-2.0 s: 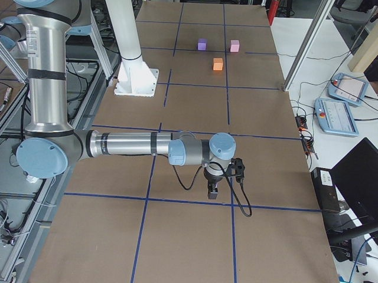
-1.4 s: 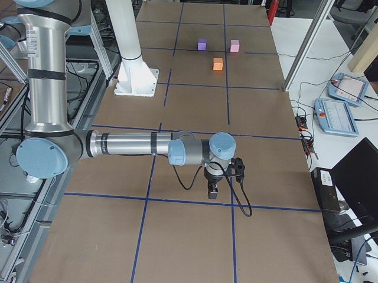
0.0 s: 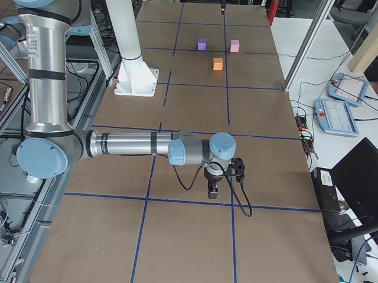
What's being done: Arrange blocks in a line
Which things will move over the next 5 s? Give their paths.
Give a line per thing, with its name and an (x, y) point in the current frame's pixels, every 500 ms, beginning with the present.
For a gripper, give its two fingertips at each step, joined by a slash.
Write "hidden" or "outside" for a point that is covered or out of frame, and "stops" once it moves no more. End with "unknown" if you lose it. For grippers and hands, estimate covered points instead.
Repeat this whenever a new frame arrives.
orange block: (218, 64) (218, 64) (218, 64) (218, 64) (218, 64) (218, 64) (218, 61) (220, 51) (221, 40) stops
robot's left gripper: (220, 12)/(219, 17) (218, 26)/(216, 32) (214, 41)/(213, 48) (214, 53)/(214, 60) (215, 57)/(214, 65) (214, 60)/(214, 68) (214, 62)/(214, 68) (217, 55)/(217, 59) (217, 40)/(217, 44) (217, 34)/(216, 38) (214, 37)/(214, 41)

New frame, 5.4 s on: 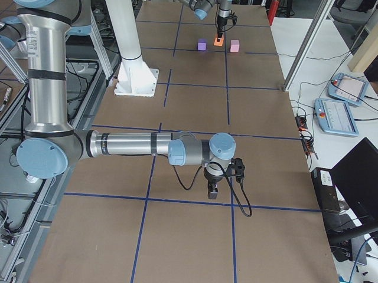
robot's left gripper: (214, 40)/(214, 43) (214, 41)/(214, 44) (214, 41)/(215, 44) (214, 41)/(214, 45) (214, 41)/(214, 45) (213, 43)/(213, 46) (212, 43)/(213, 47) (213, 41)/(213, 47) (216, 31)/(216, 37) (224, 14)/(221, 20) outside/(222, 5)

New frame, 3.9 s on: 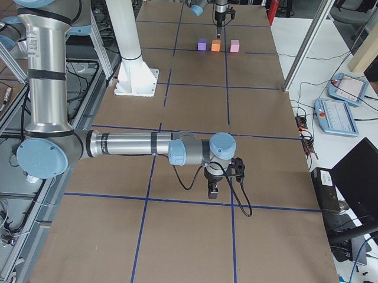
robot's left gripper: (215, 34)/(215, 40) (223, 16)/(221, 22) (226, 1)/(223, 7) outside/(213, 1) outside/(209, 3) stops

